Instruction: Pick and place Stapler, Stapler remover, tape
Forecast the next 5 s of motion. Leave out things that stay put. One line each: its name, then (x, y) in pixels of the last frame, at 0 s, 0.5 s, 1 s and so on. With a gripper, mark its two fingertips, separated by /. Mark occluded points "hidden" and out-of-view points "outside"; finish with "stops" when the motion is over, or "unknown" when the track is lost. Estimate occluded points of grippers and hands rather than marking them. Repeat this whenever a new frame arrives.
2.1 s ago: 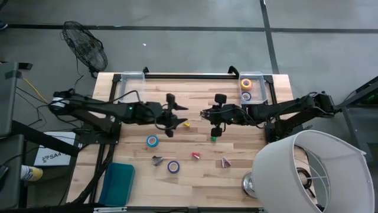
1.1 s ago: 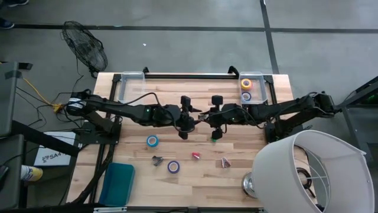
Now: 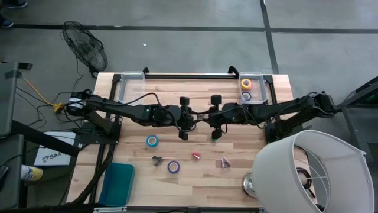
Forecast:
robot's left gripper: (201, 114)/(200, 119) (201, 115)/(201, 119) (195, 115)/(195, 119) (161, 137)/(160, 141) (134, 162)/(134, 166) (122, 173)/(123, 176) (122, 173)/(124, 177) (121, 172)/(124, 178) (120, 172)/(123, 178) (117, 170)/(122, 181) (124, 166)/(129, 177)
robot's right gripper: (199, 119)/(199, 115) (199, 119)/(199, 115) (205, 121)/(206, 114) (211, 126)/(211, 119) stops

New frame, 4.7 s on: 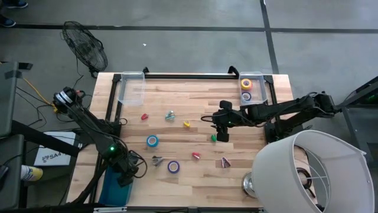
maroon staple remover: (226, 163) (226, 163) (226, 163) (226, 163) (226, 163) (226, 163) hidden hidden hidden hidden (198, 140)
robot's left gripper: (118, 171)/(123, 181) (129, 161)/(134, 172) (135, 155)/(140, 166) (141, 149)/(145, 161) (142, 148)/(144, 160) (143, 148)/(143, 162) (142, 150)/(141, 164) (142, 150)/(141, 164) (142, 151)/(141, 164) (153, 150)/(152, 163) (179, 125)/(177, 139)
robot's right gripper: (211, 126)/(212, 120) (210, 129)/(211, 122) (203, 130)/(203, 123) (219, 139)/(221, 134) (221, 141)/(225, 138) (225, 158)/(232, 153) (220, 166)/(230, 161) (222, 167)/(231, 163) (226, 167)/(230, 165) (216, 165)/(218, 163) (194, 142)/(195, 139)

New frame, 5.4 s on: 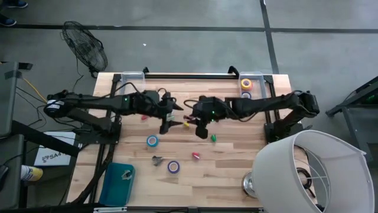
maroon staple remover: (188, 118) (186, 114) stops
robot's left gripper: (183, 110)/(183, 123) (184, 104)/(185, 117) (184, 104)/(185, 115) stops
robot's right gripper: (187, 122)/(188, 119) (186, 116)/(186, 113) (184, 113)/(184, 109) (185, 113)/(185, 110) (185, 114)/(185, 111) (185, 116)/(185, 112) stops

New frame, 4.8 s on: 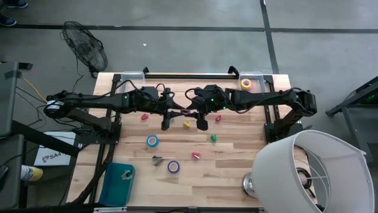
maroon staple remover: (185, 111) (185, 114) hidden (141, 163) hidden hidden hidden (120, 191) stops
robot's left gripper: (184, 110)/(184, 113) (183, 110)/(183, 114) (172, 126)/(171, 129) (147, 153)/(147, 157) (126, 169)/(127, 172) (117, 176)/(118, 179) (116, 177)/(119, 182) (120, 173)/(124, 181) (135, 154)/(138, 161) (149, 138)/(152, 146) (151, 135)/(153, 144)
robot's right gripper: (185, 116)/(185, 111) (189, 120)/(188, 112) (195, 121)/(195, 114) (197, 121)/(197, 113) (197, 121)/(197, 113) (196, 121)/(197, 113) (197, 121)/(197, 113) (197, 120)/(197, 112) (197, 119)/(198, 112) (213, 117)/(218, 112) (225, 118)/(225, 111)

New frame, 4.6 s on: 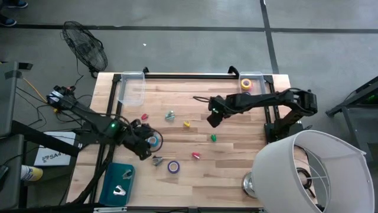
red mini stapler: hidden hidden hidden hidden hidden hidden hidden hidden hidden (194, 115) (184, 115)
robot's left gripper: (151, 136)/(153, 144) (151, 135)/(153, 144) (151, 135)/(153, 144) (151, 135)/(153, 143) (151, 135)/(153, 143) (151, 135)/(153, 143) (150, 135)/(153, 144) (150, 136)/(153, 144) (157, 130)/(159, 139) (165, 121)/(167, 131) (177, 110)/(179, 120)
robot's right gripper: (216, 117)/(221, 113) (227, 118)/(225, 112) (223, 119)/(219, 113) (222, 119)/(218, 114) (221, 119)/(217, 114) (223, 119)/(220, 115) (224, 118)/(221, 116) (224, 118)/(223, 116) (216, 116)/(215, 114) (193, 115)/(193, 113) (187, 116)/(187, 114)

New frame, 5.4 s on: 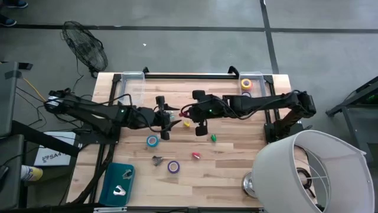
robot's left gripper: (180, 110)/(181, 120) (180, 110)/(181, 120) (180, 111)/(181, 121) (180, 114)/(181, 119) (180, 116)/(180, 119) (177, 114)/(177, 116) (155, 97)/(156, 100) (136, 87)/(137, 89) (134, 92)/(136, 93) (135, 96)/(138, 97) (135, 96)/(137, 98)
robot's right gripper: (184, 115)/(184, 114) (180, 118)/(180, 116) (180, 118)/(180, 116) (180, 118)/(180, 116) (180, 118)/(180, 116) (187, 118)/(187, 111) (194, 115)/(195, 108) (195, 112)/(197, 106) (196, 111)/(197, 105) stops

